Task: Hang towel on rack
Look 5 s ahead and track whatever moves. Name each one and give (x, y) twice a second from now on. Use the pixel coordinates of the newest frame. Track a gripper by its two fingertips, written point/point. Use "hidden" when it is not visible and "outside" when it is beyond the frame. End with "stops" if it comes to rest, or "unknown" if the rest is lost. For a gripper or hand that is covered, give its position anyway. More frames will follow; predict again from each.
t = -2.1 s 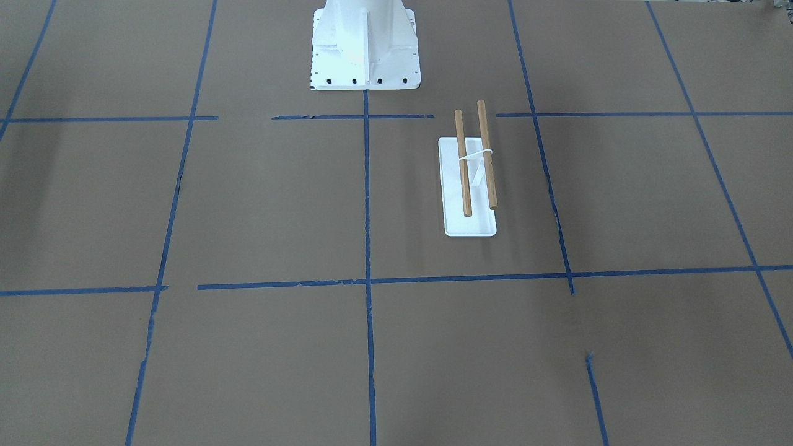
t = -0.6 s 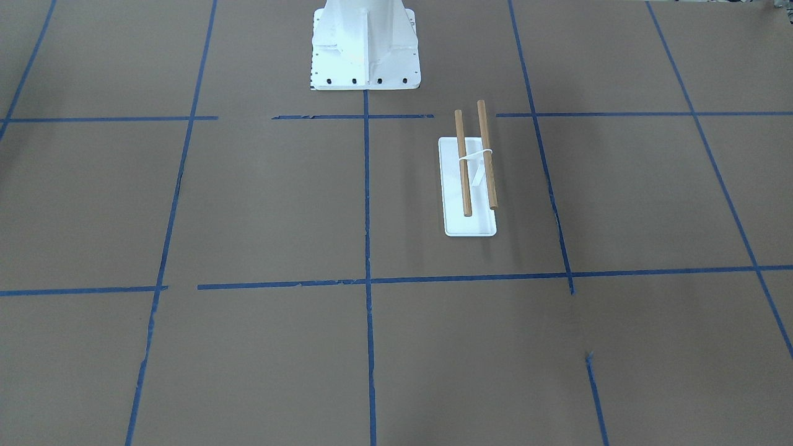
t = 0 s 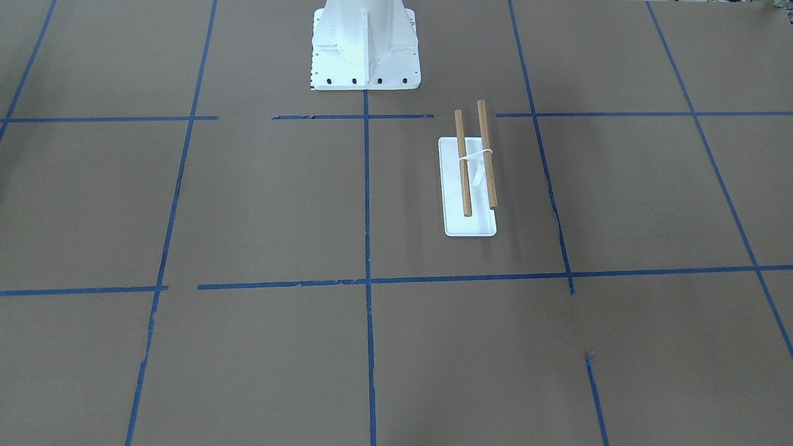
purple towel: hidden hidden hidden hidden hidden hidden hidden hidden hidden (4, 263) (86, 242)
robot's right gripper: outside outside outside outside outside outside outside outside outside outside (49, 251)/(48, 253)

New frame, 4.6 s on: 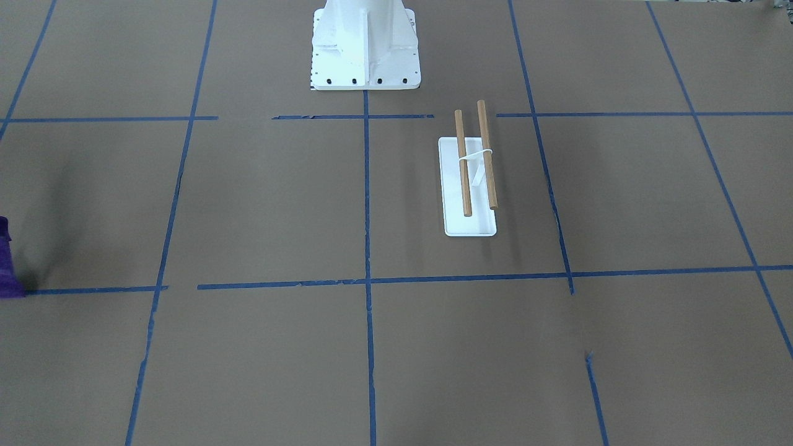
purple towel: (4, 263) (106, 237) (209, 212) (312, 186) (333, 173) (349, 162) (359, 154) (361, 151) (369, 155) (384, 166) (398, 177)
robot's left gripper: outside outside (722, 199)/(676, 185) (571, 182)/(534, 187) (467, 170)/(434, 186) (425, 158)/(400, 176) (410, 149)/(386, 167) (402, 144)/(379, 160) (389, 149)/(385, 152) (388, 148)/(387, 148) (396, 142)/(395, 143)
robot's right gripper: outside (81, 250)/(79, 252) (222, 210)/(221, 211) (293, 162)/(292, 163) (338, 134)/(338, 135) (344, 126)/(343, 127) (346, 124)/(345, 125) (347, 121)/(346, 122) (350, 119)/(349, 120) (347, 121)/(346, 122) (330, 121)/(312, 143)

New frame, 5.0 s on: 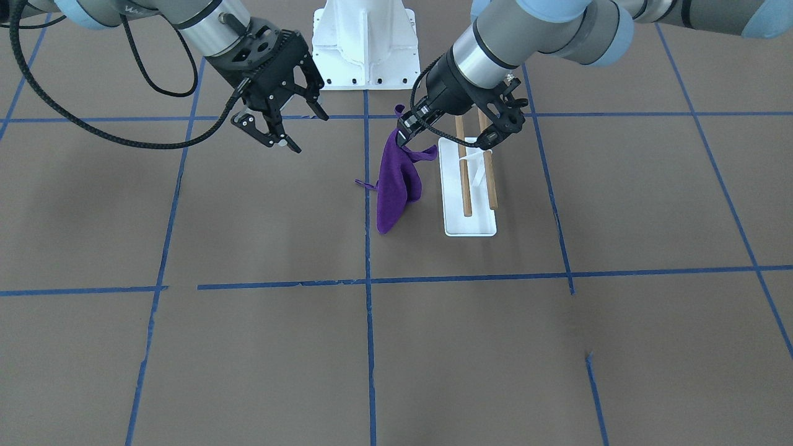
purple towel: (399, 177) (430, 180) (460, 184) (467, 189) stops
robot's left gripper: (397, 142)/(396, 142) (437, 147)/(436, 147) (509, 168)/(508, 169) (560, 184)/(560, 184) (582, 188)/(564, 192) (682, 192)/(636, 187) outside/(772, 174) outside outside outside outside
robot's right gripper: (328, 122)/(309, 144) (266, 156)/(222, 189) (169, 215)/(120, 248) (76, 227)/(27, 264) (44, 224)/outside outside outside outside stops

